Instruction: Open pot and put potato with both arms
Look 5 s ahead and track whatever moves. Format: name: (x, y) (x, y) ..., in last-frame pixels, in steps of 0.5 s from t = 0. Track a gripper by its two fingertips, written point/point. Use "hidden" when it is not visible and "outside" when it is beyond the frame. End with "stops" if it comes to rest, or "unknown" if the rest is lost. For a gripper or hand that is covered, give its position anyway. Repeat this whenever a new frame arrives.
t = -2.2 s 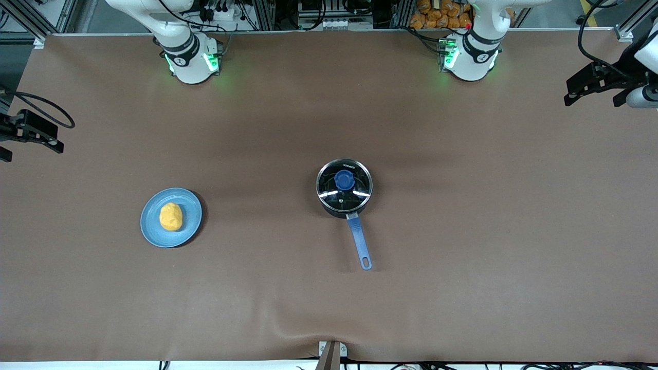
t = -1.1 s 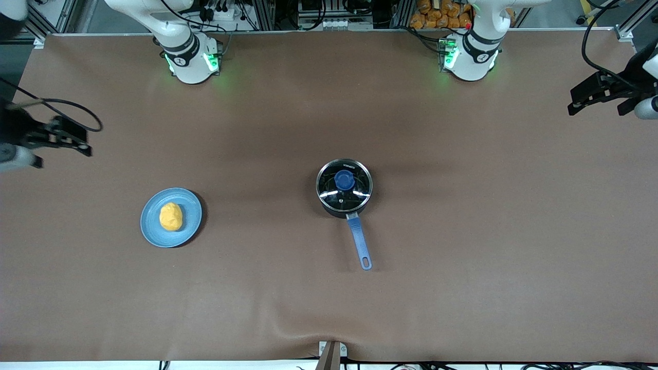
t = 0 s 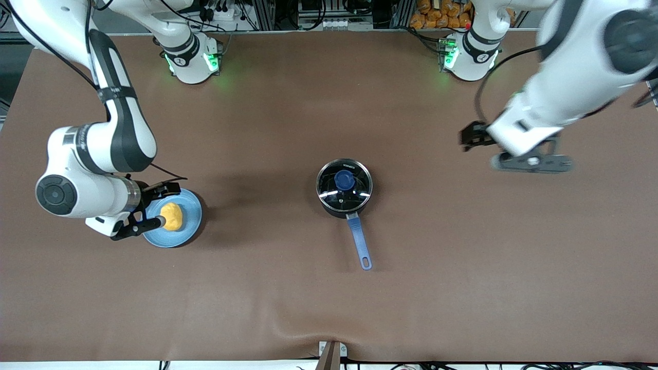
yellow potato: (171, 217) (171, 217) (171, 217) (171, 218) (172, 220) (167, 229) (194, 220) (210, 213) (222, 208) (234, 203) (272, 198)
glass lid with blue knob: (344, 185) (344, 185) (344, 185) (344, 185) (344, 185) (344, 185) (344, 185) (369, 189) (398, 195) (427, 200) (454, 207)
robot's left gripper: (464, 148)/(504, 150) (373, 166)/(407, 166) (340, 177)/(371, 174) (333, 176)/(362, 171) (332, 181)/(361, 176) (331, 185)/(359, 178) (332, 186)/(358, 177) (336, 185)/(353, 179) (342, 184)/(360, 177) (414, 199)/(433, 191) (469, 212)/(486, 204)
robot's right gripper: (147, 201)/(176, 192) (149, 207)/(175, 199) (155, 212)/(180, 205) (161, 213)/(182, 207) (163, 216)/(179, 211) (156, 228)/(172, 221) (185, 216)/(202, 209) (208, 204)/(226, 198) (214, 201)/(232, 195) (220, 198)/(239, 192) (258, 188)/(277, 183)

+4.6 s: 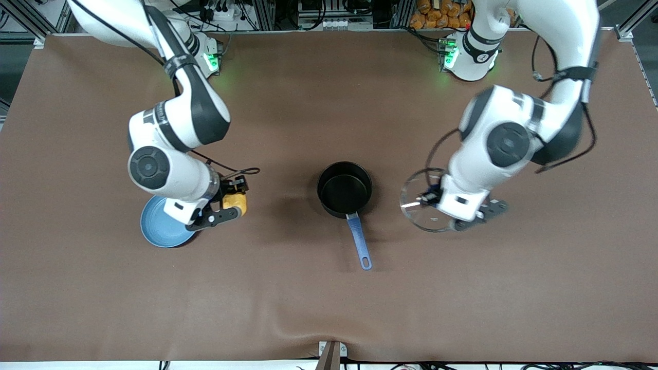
yellow potato: (235, 202) (278, 198) (322, 193) (340, 191) (343, 189) (347, 188) stops
glass lid with blue knob: (431, 200) (458, 208) (485, 215) (492, 218) (489, 218) stops
robot's left gripper: (426, 203)/(445, 194) (473, 213)/(490, 206) (487, 218)/(503, 212) (485, 219)/(501, 214) (480, 220)/(501, 215) (495, 227)/(525, 220) (542, 179)/(581, 171) (565, 141)/(607, 135) (564, 120)/(605, 113) (572, 119)/(613, 111) (574, 117)/(615, 108)
robot's right gripper: (224, 197)/(242, 191) (265, 186)/(284, 182) (312, 188)/(330, 185) (336, 180)/(353, 176) (336, 183)/(352, 179) (339, 184)/(354, 180) (339, 185)/(355, 181) (335, 188)/(361, 181) (328, 193)/(356, 187) (261, 199)/(293, 198) (159, 212)/(192, 209)

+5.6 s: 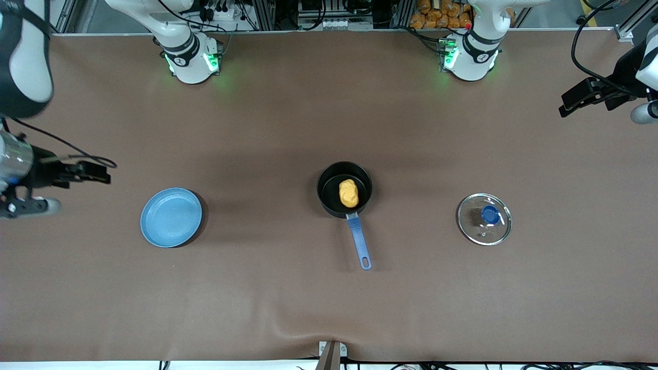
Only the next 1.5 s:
robot's right gripper: (71, 185)/(109, 180) (44, 145)/(85, 142) (43, 136)/(84, 133) (41, 133)/(83, 131)

